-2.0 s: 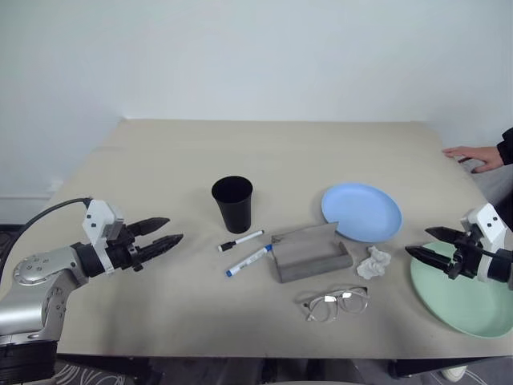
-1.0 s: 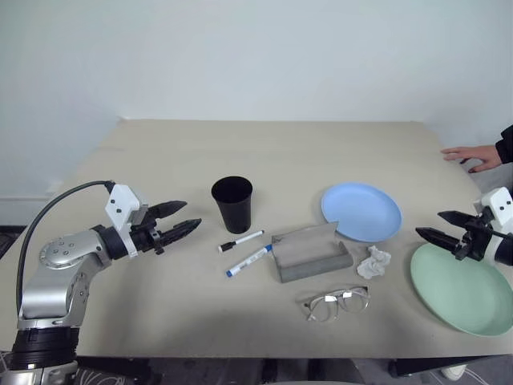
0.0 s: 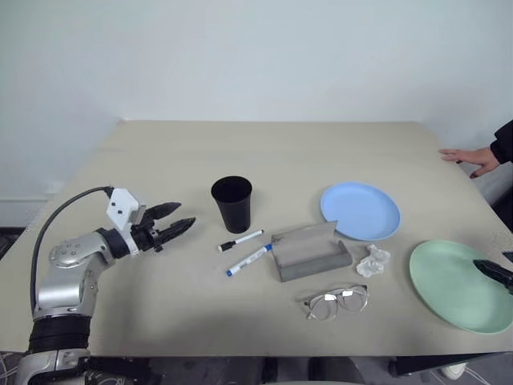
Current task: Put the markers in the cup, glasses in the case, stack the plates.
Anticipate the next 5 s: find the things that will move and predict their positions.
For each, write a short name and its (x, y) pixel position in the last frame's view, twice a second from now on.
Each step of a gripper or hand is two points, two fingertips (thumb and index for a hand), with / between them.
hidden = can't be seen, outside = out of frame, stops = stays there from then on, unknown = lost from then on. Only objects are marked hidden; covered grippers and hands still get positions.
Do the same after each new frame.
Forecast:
green plate: (464, 286) (465, 287) (467, 287) (468, 286) (470, 284) (471, 282) (471, 282) (468, 279) (466, 271) (463, 252) (461, 232)
right gripper: (502, 253)/(473, 261) (509, 268)/(483, 272) (508, 281)/(487, 280) (510, 275)/(491, 271) (511, 267)/(497, 259) (511, 264)/(500, 253) (511, 275)/(502, 265) (499, 282)/(496, 280) (498, 274)/(495, 271) (499, 254)/(497, 251) (501, 234)/(498, 232)
human hand: (470, 177)/(442, 158) (469, 176)/(441, 158) (471, 176)/(443, 159) (471, 176)/(443, 159) (471, 176)/(443, 158) (470, 176)/(443, 158) (471, 176)/(443, 158) (467, 176)/(440, 158) (465, 175)/(438, 156) (462, 173)/(435, 155) (459, 171)/(431, 153)

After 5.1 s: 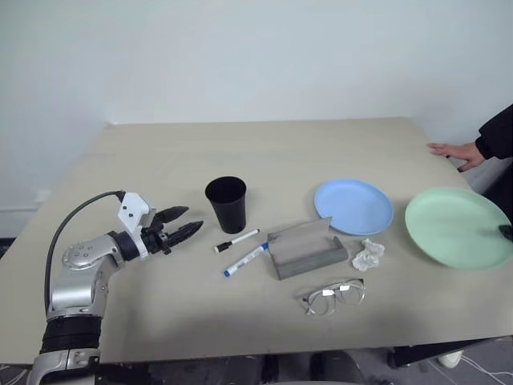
green plate: (460, 229) (412, 211) (364, 201) (353, 204) (347, 203) (352, 202) (352, 200) (348, 199) (346, 198) stops
crumpled white tissue: (368, 256) (369, 259) (370, 261) (365, 256) (361, 253) (364, 253) (367, 249) (370, 235) (364, 197) stops
clear-framed glasses: (334, 296) (335, 300) (336, 302) (332, 298) (328, 295) (331, 293) (334, 289) (331, 291) (329, 288) (328, 287) (327, 285)
gray glasses case: (305, 249) (306, 251) (305, 253) (298, 250) (294, 247) (298, 245) (301, 243) (297, 244) (295, 242) stops
left gripper: (189, 208)/(204, 221) (188, 208)/(202, 221) (188, 208)/(203, 222) (196, 210)/(209, 228) (204, 213)/(214, 235) (210, 213)/(219, 235) (210, 212)/(220, 234) (211, 210)/(222, 233) (224, 206)/(234, 229) (251, 207)/(261, 230) (305, 218)/(310, 243)
right gripper: (501, 230)/(499, 228) (449, 209)/(447, 206) (398, 198)/(396, 195) (389, 204)/(386, 201) (398, 207)/(389, 206) (380, 229)/(363, 241) (370, 234)/(360, 242) (371, 220)/(368, 222) (367, 179)/(361, 184) (375, 173)/(355, 186) (389, 176)/(378, 201)
human hand: (459, 170)/(430, 152) (461, 170)/(432, 152) (461, 170)/(433, 152) (454, 166)/(426, 148) (446, 163)/(419, 146) (454, 166)/(426, 148) (450, 165)/(422, 148) (446, 162)/(418, 144) (442, 162)/(415, 144) (440, 160)/(412, 143) (438, 160)/(410, 143)

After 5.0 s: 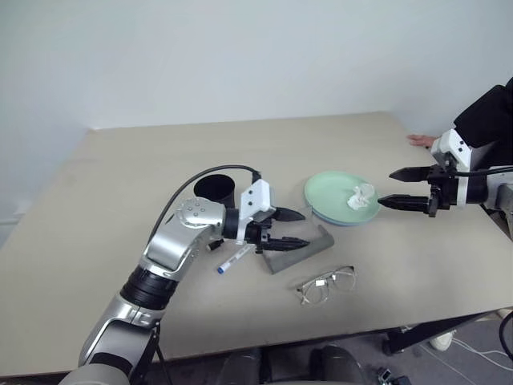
clear-framed glasses: (327, 285) (329, 286) (329, 286) (329, 286) (329, 286) (334, 290) stops
left gripper: (305, 218)/(310, 243) (317, 238)/(322, 263) (334, 245)/(339, 270) (335, 261)/(340, 288) (335, 265)/(341, 291) (334, 280)/(336, 283) (335, 275)/(337, 279) (335, 267)/(339, 275) (337, 261)/(342, 285) (337, 269)/(342, 292) (338, 277)/(341, 289)
right gripper: (389, 176)/(378, 201) (390, 194)/(389, 226) (390, 197)/(389, 230) (389, 203)/(387, 235) (387, 205)/(385, 238) stops
human hand: (438, 160)/(410, 143) (442, 160)/(414, 144) (442, 160)/(414, 144) (442, 160)/(414, 144) (441, 161)/(414, 144) (451, 156)/(429, 151) outside outside outside outside outside

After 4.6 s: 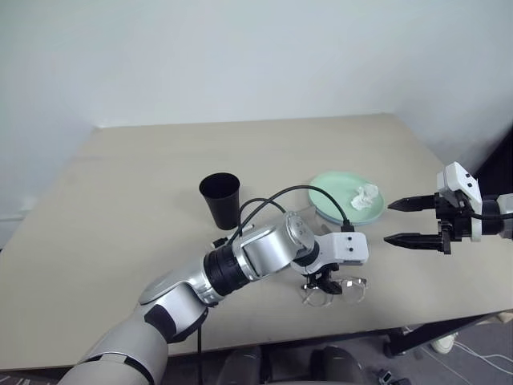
clear-framed glasses: (335, 291) (337, 291) (341, 280) (325, 243) (305, 229) (297, 238) (295, 243) (295, 244) (295, 244) (295, 244) hidden
left gripper: (337, 269)/(342, 293) (338, 279)/(341, 288) (340, 271)/(342, 274) (323, 234)/(325, 237) (305, 219)/(307, 223) (299, 228)/(301, 232) (302, 227)/(305, 237) (308, 197)/(315, 216) (292, 190)/(294, 194) (296, 212)/(297, 215) (298, 228)/(300, 232)
right gripper: (387, 207)/(383, 239) (388, 207)/(383, 239) (388, 206)/(383, 238) (388, 201)/(383, 233) (386, 197)/(381, 229) (383, 196)/(378, 228) (382, 195)/(376, 226) (380, 190)/(374, 223) (378, 187)/(372, 219) stops

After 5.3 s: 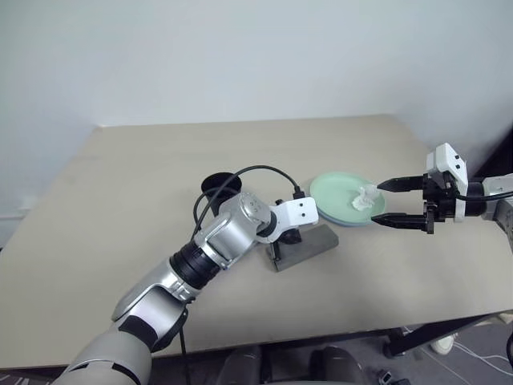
blue-capped marker: hidden (244, 250) (244, 250) (244, 250) (244, 250) (244, 250) (245, 251) (258, 238) (269, 218) (250, 186) (231, 155)
left gripper: (299, 238)/(301, 241) (277, 224)/(280, 227) (255, 216)/(267, 237) (243, 233)/(256, 257) (243, 240)/(256, 263) (247, 240)/(260, 259) (254, 245)/(261, 253) (267, 232)/(271, 237) (278, 212)/(281, 215) (256, 178)/(260, 182) (233, 145)/(239, 148)
right gripper: (377, 187)/(370, 219) (373, 188)/(368, 220) (370, 189)/(366, 221) stops

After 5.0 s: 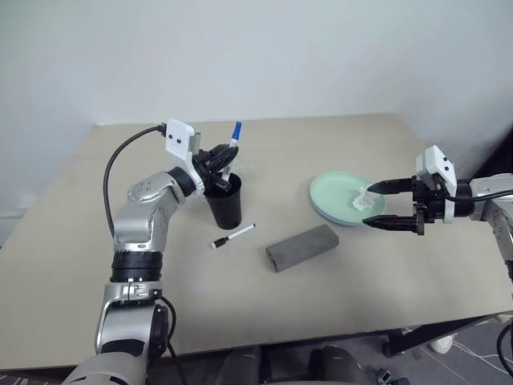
blue-capped marker: (231, 155) (228, 170) (226, 182) (223, 197) stops
black-capped marker: (233, 236) (233, 236) (233, 236) (233, 236) (233, 236) (232, 237) (230, 237) (230, 237) (228, 234) (228, 233) (226, 246)
left gripper: (233, 145)/(239, 148) (229, 153)/(238, 158) (226, 157)/(239, 164) (220, 159)/(242, 170) (219, 166)/(239, 183) (221, 186)/(231, 213) (204, 224)/(218, 250) (200, 234)/(217, 257) (206, 241)/(213, 250) (210, 245)/(212, 248) (205, 256)/(207, 259)
human hand: outside outside outside outside outside outside (491, 181)/(477, 181) (467, 179)/(455, 180) stops

